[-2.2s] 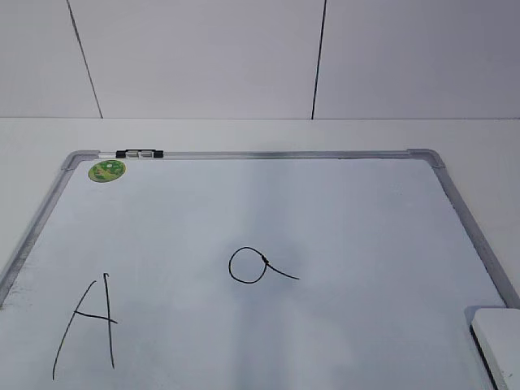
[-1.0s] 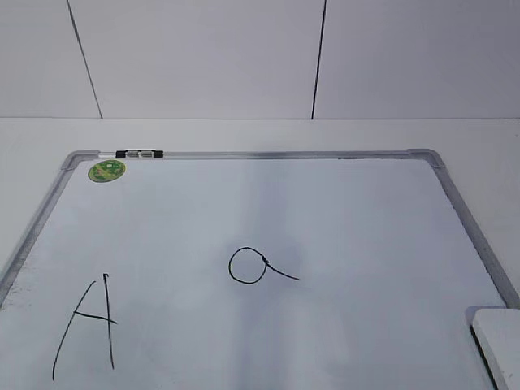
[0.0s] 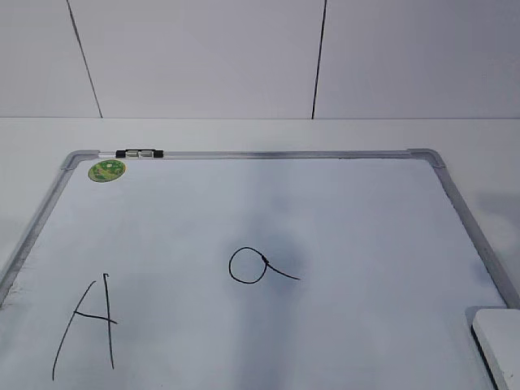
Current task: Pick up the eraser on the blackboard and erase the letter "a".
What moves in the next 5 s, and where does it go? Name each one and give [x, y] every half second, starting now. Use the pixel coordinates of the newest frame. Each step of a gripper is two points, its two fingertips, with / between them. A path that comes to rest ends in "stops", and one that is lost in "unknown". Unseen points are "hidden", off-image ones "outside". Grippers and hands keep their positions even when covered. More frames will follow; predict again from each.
left gripper: outside outside outside outside outside [27, 251]/[3, 251] [27, 249]/[4, 249] [27, 249]/[12, 248] [26, 249]/[16, 248] stops

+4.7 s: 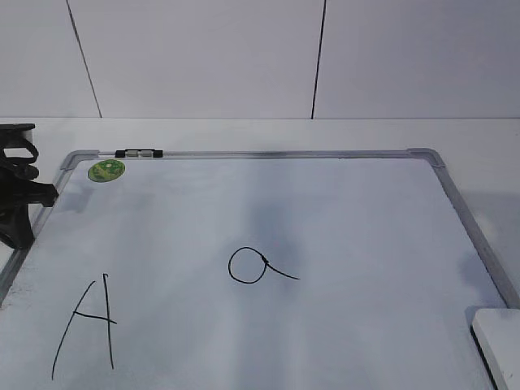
white board eraser: [518, 365] [518, 365] [518, 365] [518, 365] [518, 365] [518, 365] [518, 363] [517, 354] [503, 297] [409, 253] [337, 256]
right gripper: outside outside outside [501, 363]/[518, 353] [495, 378]/[518, 368] [490, 388]/[518, 380] [495, 388]/[518, 379] [494, 381]/[518, 368] [477, 311]/[518, 298] [381, 262]/[443, 249] [310, 264]/[370, 249]

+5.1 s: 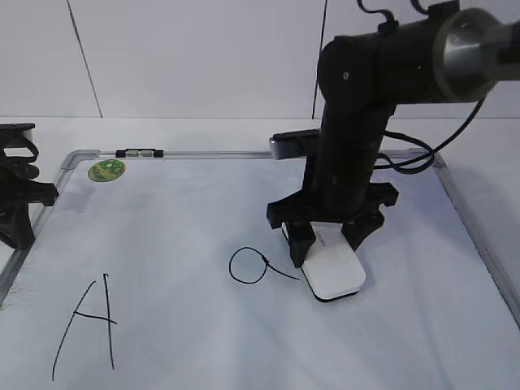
white board eraser: [323, 258] [317, 262] [262, 281] [260, 270] [293, 242] [287, 247] [239, 282] [238, 285] [320, 226] [409, 212] [464, 217]
right gripper: [297, 267]/[353, 251] [292, 272]/[348, 254] [236, 292]/[292, 266] [235, 281]/[289, 256] [269, 252]/[322, 234] [263, 258]/[315, 237] [212, 296]/[265, 263] [211, 300]/[266, 265] [292, 236]/[351, 220] [381, 221]/[444, 215] [437, 228]/[500, 222]

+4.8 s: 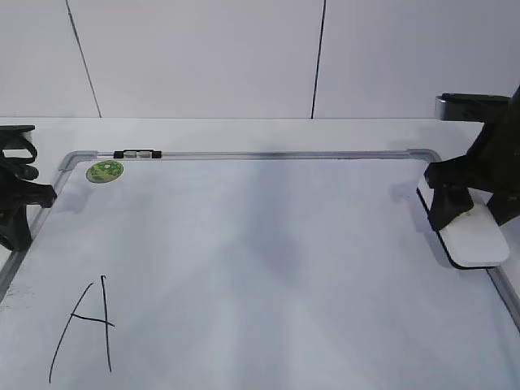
white board eraser: [462, 221] [466, 211] [459, 227] [456, 236] stops
right gripper: [435, 231]/[499, 225] [439, 222]/[501, 218] [432, 236]/[493, 232] [430, 246]/[490, 241] [429, 247]/[490, 243] [432, 226]/[490, 224] [433, 198]/[488, 198] [445, 176]/[494, 177] [468, 157]/[508, 159] [489, 141]/[518, 142] outside

